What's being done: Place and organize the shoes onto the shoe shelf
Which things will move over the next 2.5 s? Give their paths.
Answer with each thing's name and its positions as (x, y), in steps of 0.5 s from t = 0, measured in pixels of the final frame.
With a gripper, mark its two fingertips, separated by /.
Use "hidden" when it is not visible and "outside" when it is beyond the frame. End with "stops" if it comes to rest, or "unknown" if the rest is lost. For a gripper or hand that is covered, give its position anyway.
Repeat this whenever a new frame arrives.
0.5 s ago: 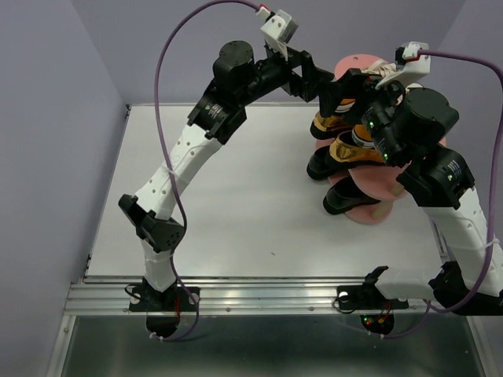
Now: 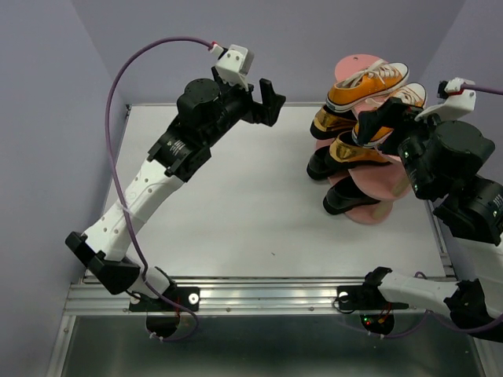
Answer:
robot's left gripper: (254, 86)/(284, 97) (228, 91)/(261, 98) (224, 92)/(257, 98) (220, 95)/(253, 101) (180, 104)/(215, 104) (157, 143)/(190, 135)
robot's right gripper: (361, 110)/(398, 117) (339, 140)/(375, 145) (335, 135)/(371, 140) (330, 132)/(365, 136) (296, 172)/(324, 161) (277, 207)/(299, 194)

